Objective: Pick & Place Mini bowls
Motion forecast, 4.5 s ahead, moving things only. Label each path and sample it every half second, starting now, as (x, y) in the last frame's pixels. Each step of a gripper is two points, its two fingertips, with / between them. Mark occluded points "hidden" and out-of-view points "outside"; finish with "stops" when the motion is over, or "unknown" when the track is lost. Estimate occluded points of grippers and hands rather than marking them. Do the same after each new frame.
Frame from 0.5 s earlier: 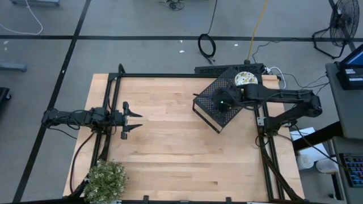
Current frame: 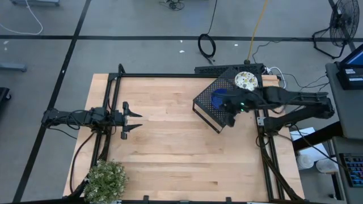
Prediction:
right gripper: (211, 94)/(212, 103) (218, 109)/(218, 114) (225, 123)/(225, 125) (226, 126)/(226, 127) stops

